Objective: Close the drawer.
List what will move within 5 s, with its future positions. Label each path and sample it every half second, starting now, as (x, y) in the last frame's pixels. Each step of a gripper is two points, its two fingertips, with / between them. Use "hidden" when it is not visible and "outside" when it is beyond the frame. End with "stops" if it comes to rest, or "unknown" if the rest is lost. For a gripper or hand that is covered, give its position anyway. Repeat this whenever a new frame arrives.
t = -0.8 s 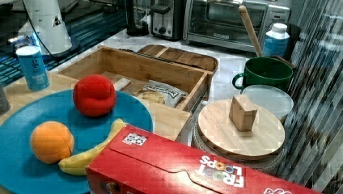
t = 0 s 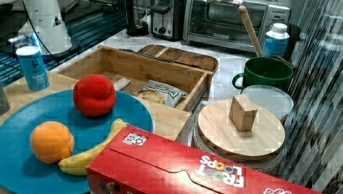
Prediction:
wooden drawer with black handle: (136, 84) (136, 84) (136, 84) (136, 84) (136, 84) (136, 84) (135, 86) (128, 92) (118, 104) (108, 115) (98, 126)
white snack bag: (159, 95) (159, 95) (159, 95) (159, 95) (159, 95) (159, 95) (158, 96) (153, 101) hidden hidden hidden
small white packet: (120, 86) (120, 86) (120, 86) (120, 86) (120, 86) (120, 86) (118, 87) (113, 91) hidden hidden hidden
robot gripper: outside outside (162, 14)/(165, 12) outside outside (168, 57)/(170, 55) (152, 61)/(154, 58) (148, 66)/(150, 64) (141, 76)/(143, 73) (134, 85)/(136, 83) (126, 95)/(129, 92)

